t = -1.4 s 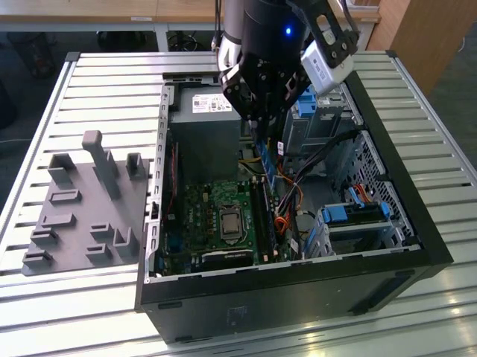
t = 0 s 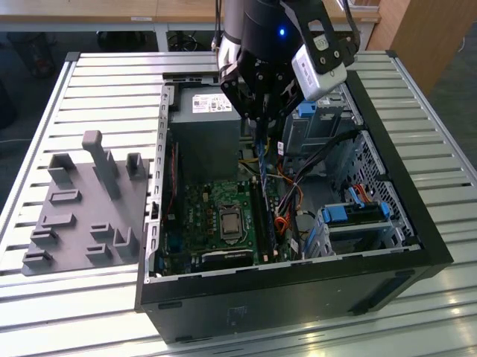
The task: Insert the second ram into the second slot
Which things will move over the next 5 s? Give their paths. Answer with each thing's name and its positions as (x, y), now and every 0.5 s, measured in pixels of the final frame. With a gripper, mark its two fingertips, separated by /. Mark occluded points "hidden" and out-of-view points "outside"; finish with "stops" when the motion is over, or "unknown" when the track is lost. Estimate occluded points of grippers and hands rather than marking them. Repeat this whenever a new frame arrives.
blue RAM stick: (263, 165) (263, 166) (263, 167) (263, 168) (263, 169) (263, 171) (263, 172) (262, 174) (262, 175) stops
black robot gripper: (259, 154)/(265, 154) (259, 155)/(265, 155) (259, 156)/(265, 156) (259, 157)/(265, 157) (259, 158)/(265, 158) (259, 160)/(264, 160) (259, 161)/(264, 161) (259, 163)/(263, 163) (258, 164)/(263, 164) stops

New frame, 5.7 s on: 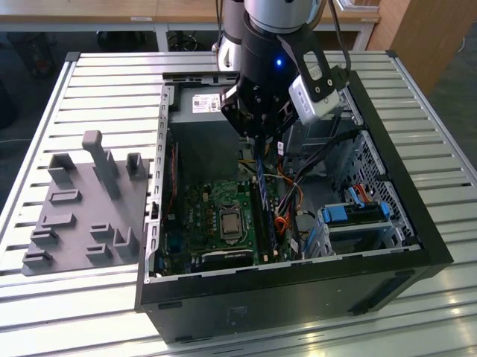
black robot gripper: (258, 169)/(262, 169) (257, 170)/(262, 170) (257, 171)/(262, 171) (257, 172)/(262, 172) (257, 173)/(262, 173) (257, 175)/(261, 175) stops

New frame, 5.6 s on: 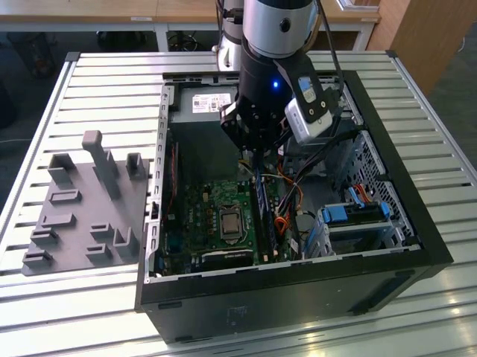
black robot gripper: (256, 179)/(260, 179) (256, 180)/(260, 180) (256, 180)/(260, 180) (256, 181)/(260, 181) (256, 181)/(260, 181) (256, 182)/(260, 182) (256, 182)/(260, 182) (255, 183)/(260, 183) (255, 184)/(259, 184) (255, 187)/(259, 187) (255, 190)/(259, 190)

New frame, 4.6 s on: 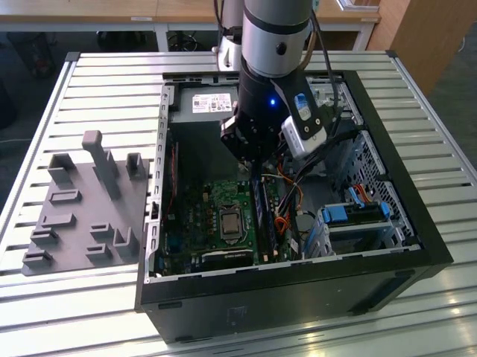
blue RAM stick: (258, 196) (258, 199) (258, 200) (257, 201) (257, 202) (257, 203) (257, 203) (257, 204) stops
black robot gripper: (255, 187)/(259, 187) (255, 190)/(259, 190) (255, 192)/(259, 192) (254, 193)/(259, 193) (254, 194)/(259, 194) (254, 194)/(259, 194) (254, 195)/(259, 195) (254, 196)/(259, 196) stops

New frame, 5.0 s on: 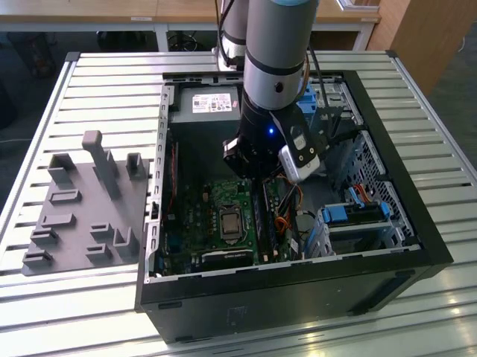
blue RAM stick: (257, 208) (258, 209) (258, 211) (259, 212) (259, 213) (259, 214) stops
black robot gripper: (254, 199)/(259, 199) (255, 201)/(259, 201) (255, 203)/(260, 203) (256, 204)/(260, 204) (256, 205)/(260, 205) (256, 206)/(261, 206) stops

